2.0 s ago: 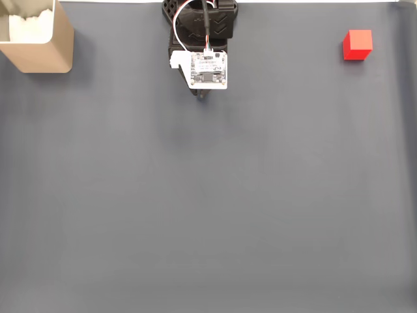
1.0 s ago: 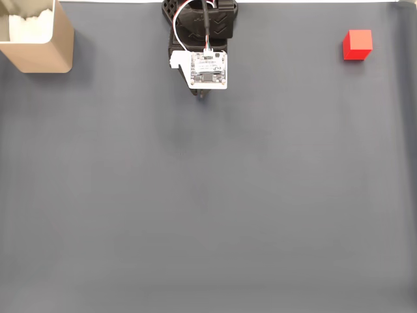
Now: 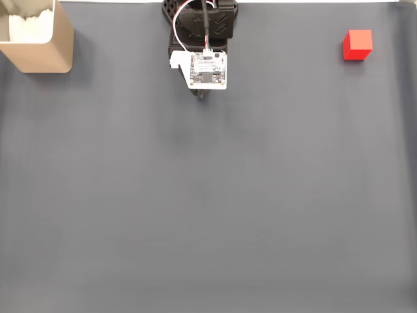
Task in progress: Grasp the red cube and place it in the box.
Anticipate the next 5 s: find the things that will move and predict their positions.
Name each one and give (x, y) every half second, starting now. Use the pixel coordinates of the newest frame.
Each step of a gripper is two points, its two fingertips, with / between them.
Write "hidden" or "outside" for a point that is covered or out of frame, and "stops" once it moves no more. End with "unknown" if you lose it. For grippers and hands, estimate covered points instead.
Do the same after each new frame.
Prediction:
black robot gripper: (195, 95)/(202, 98) (195, 107)/(202, 109) (208, 113)/(215, 115) (239, 110)/(247, 109) (270, 106)/(278, 104) (301, 87)/(309, 82) (333, 57)/(339, 50) (348, 29)/(352, 20) (354, 15)/(356, 3) (355, 15)/(355, 0) (356, 25)/(355, 0)

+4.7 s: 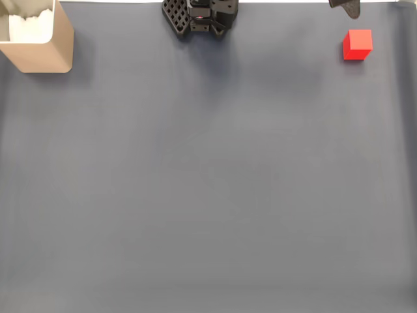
black robot gripper: (355, 18)/(354, 0) (358, 31)/(356, 0) (364, 43)/(362, 4) (366, 48)/(364, 9) (364, 50)/(361, 11) (362, 51)/(359, 13) (361, 53)/(358, 15) (361, 55)/(358, 18) (358, 56)/(356, 20) (357, 58)/(355, 22) (356, 60)/(354, 24)

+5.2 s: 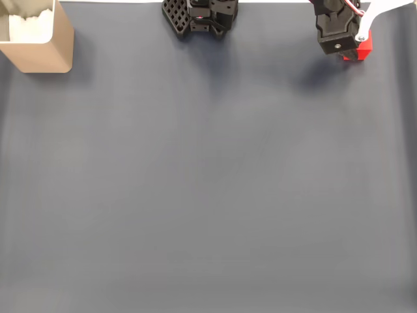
red cube: (357, 45) (357, 45) (357, 45) (357, 46) (356, 46) (358, 46) (370, 55) (356, 89) (309, 137) (238, 155) (166, 151)
black robot gripper: (355, 60)/(354, 24) (356, 60)/(355, 27) (357, 61)/(356, 31) (356, 60)/(355, 34) (355, 59)/(355, 37) (356, 58)/(357, 39) (366, 68)/(369, 48) (345, 102)/(364, 82) (291, 146)/(323, 130) (220, 158)/(256, 158) (149, 149)/(186, 160)

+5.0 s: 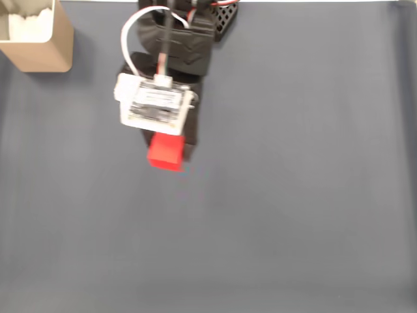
red cube: (166, 151) (89, 121) (37, 77) (16, 46) (5, 20) (2, 8) (5, 3) (8, 1) (11, 1) (26, 16) (40, 32)
black robot gripper: (149, 149)/(186, 160) (78, 112)/(108, 137) (34, 67)/(52, 98) (16, 35)/(21, 67) (7, 10)/(4, 43) (4, 0)/(0, 25) (8, 0)/(1, 15) (12, 0)/(3, 11) (16, 0)/(8, 9) (18, 0)/(8, 18) (18, 0)/(6, 29)

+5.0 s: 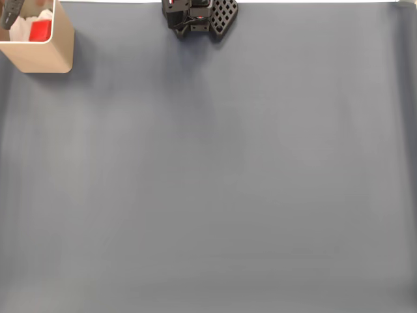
black robot gripper: (18, 0)/(6, 29) (17, 0)/(5, 31) (16, 0)/(5, 20) outside outside outside (108, 144)/(115, 150) (170, 140)/(178, 142) (207, 132)/(214, 133) (204, 120)/(211, 121) (201, 108)/(208, 110)

